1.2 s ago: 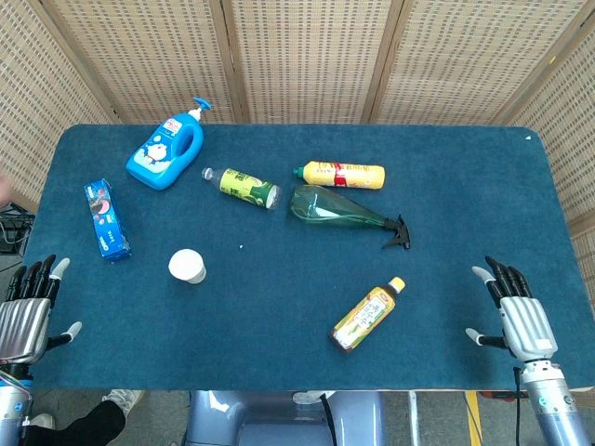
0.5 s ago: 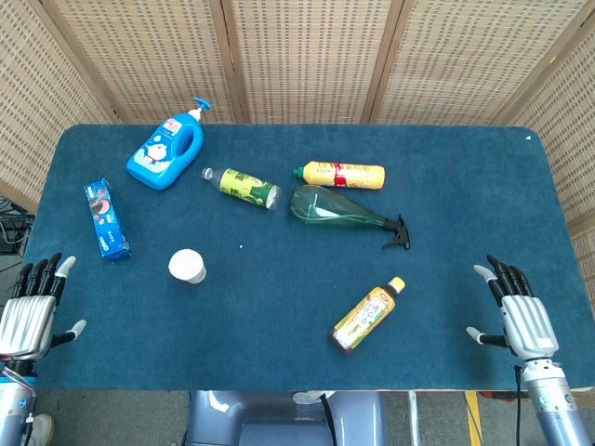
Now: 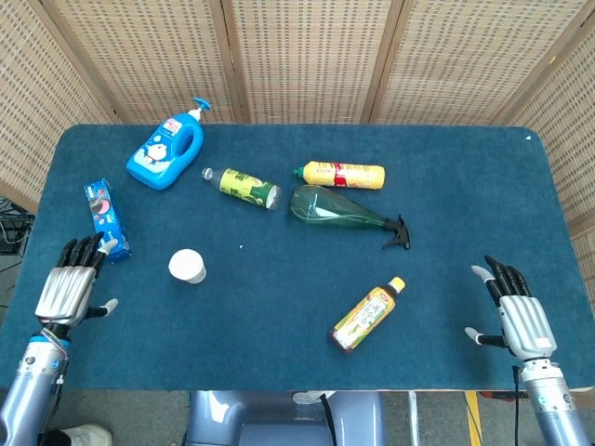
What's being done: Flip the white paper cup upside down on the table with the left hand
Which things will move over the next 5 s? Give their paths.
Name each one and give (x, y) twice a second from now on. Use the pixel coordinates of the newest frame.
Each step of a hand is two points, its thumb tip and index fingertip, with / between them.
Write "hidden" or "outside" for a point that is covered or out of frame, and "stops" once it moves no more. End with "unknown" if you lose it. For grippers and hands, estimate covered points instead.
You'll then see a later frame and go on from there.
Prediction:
white paper cup: (188, 266) (188, 266) (188, 266) (191, 268) (206, 261) (216, 260) (209, 266) (201, 258) (201, 245) (200, 251) (199, 254)
left robot hand: (116, 301)/(116, 241) (165, 283)/(174, 234) (181, 283)/(191, 239) (188, 280)/(195, 249) (204, 271)/(207, 245) (215, 271)/(217, 246) (208, 280)/(209, 250) (196, 278)/(196, 237) (197, 268)/(197, 225) (200, 263)/(204, 228) (207, 270)/(210, 239)

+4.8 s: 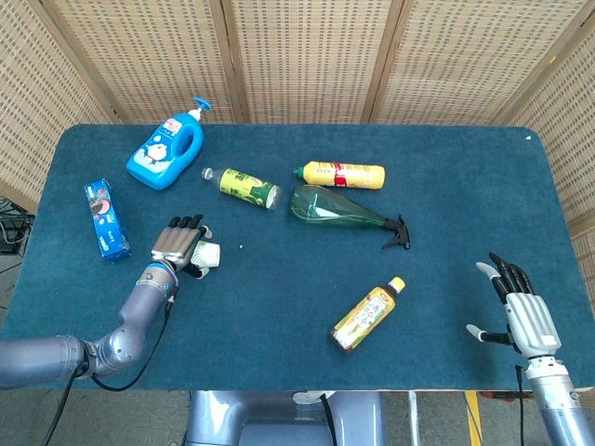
white paper cup: (200, 254) (198, 255) (198, 255) (196, 254) (195, 257) (200, 256) (215, 251) (223, 258) (219, 266) (215, 269) (215, 269)
left robot hand: (207, 269)/(210, 236) (207, 273)/(210, 242) (204, 272)/(206, 242) (198, 272)/(205, 241) (194, 273)/(205, 243) (200, 270)/(210, 241) (219, 263)/(223, 236) (230, 270)/(231, 244) (224, 276)/(223, 251) (216, 280)/(211, 232) (187, 268)/(174, 215)

